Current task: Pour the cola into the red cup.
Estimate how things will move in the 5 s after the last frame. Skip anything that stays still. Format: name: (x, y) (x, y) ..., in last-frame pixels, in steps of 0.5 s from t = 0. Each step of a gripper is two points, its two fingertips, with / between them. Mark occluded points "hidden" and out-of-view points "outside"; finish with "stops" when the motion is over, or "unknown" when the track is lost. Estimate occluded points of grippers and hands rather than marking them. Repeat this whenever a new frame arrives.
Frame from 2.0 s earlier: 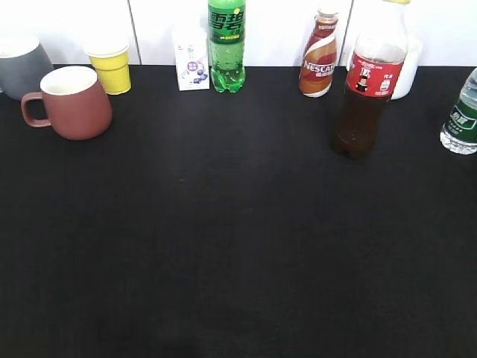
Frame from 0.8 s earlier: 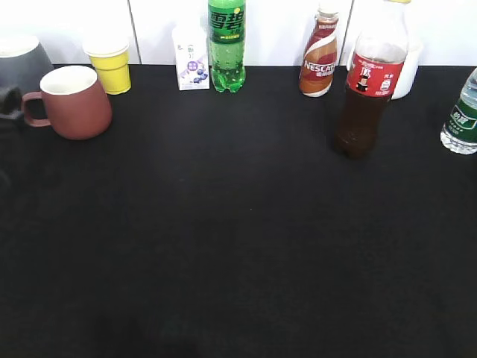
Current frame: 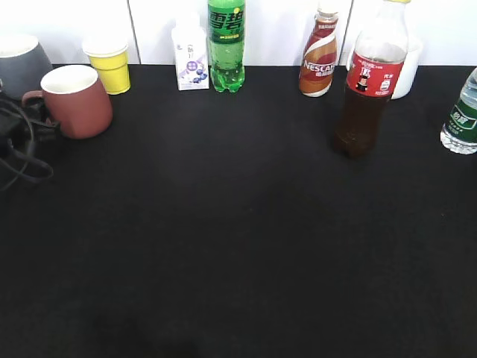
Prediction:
red mug: (72, 103) (93, 96) (163, 102) (168, 107) (168, 109) (168, 110) (188, 108) (237, 105) (288, 115) (309, 125) (309, 133)
cola bottle with red label: (371, 81) (371, 81) (371, 81) (371, 81) (371, 81) (372, 80) (378, 65) (390, 31) (404, 13) (402, 21) (401, 23)
robot's left gripper: (16, 112)/(43, 111) (41, 96)/(46, 97) (131, 82)/(135, 84) (134, 85)/(139, 87) (135, 87)/(139, 89) (135, 87)/(139, 89) (135, 87)/(139, 89) (164, 91)/(168, 93) (270, 85)/(275, 88) (273, 80)/(278, 83) (277, 87)/(281, 91)
robot's right gripper: outside outside outside outside (390, 116)/(434, 108) (340, 103)/(376, 93) (342, 77)/(369, 70) (346, 40)/(375, 23) (357, 29)/outside (363, 30)/outside (364, 29)/outside

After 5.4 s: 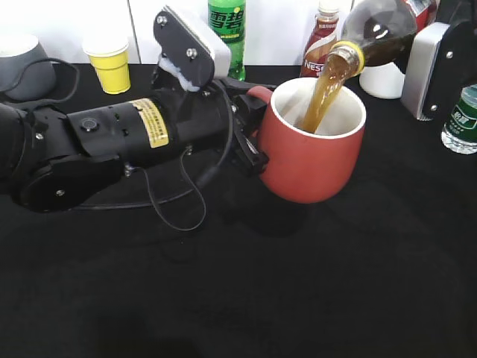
red mug: (310, 139) (309, 131) (273, 118) (188, 101) (115, 89) (112, 105) stops
cola bottle with red label: (399, 24) (408, 12) (411, 8) (405, 17) (399, 24) (395, 26) (395, 30) (381, 70) (380, 75) stops
robot's left gripper: (273, 97)/(277, 100) (273, 98)/(277, 101) (253, 68)/(257, 71) (90, 9)/(95, 11) (80, 87)/(84, 88) (81, 100)/(86, 101) (51, 114)/(73, 117) (50, 120)/(74, 126) (50, 121)/(75, 127) (49, 134)/(73, 139) outside
robot's right gripper: (367, 27)/outside (371, 20)/outside (359, 13)/outside outside outside outside outside (351, 70)/(379, 62) (354, 80)/(389, 76) (367, 112)/(405, 108) (449, 68)/outside

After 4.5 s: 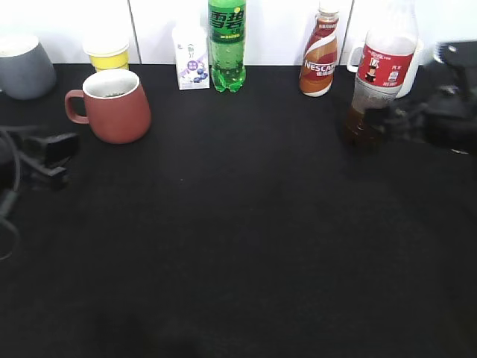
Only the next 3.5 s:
robot's left gripper: (48, 137)/(72, 142) outside outside outside outside outside outside outside
robot's right gripper: (369, 114)/(407, 109) (454, 65)/outside outside outside outside stops

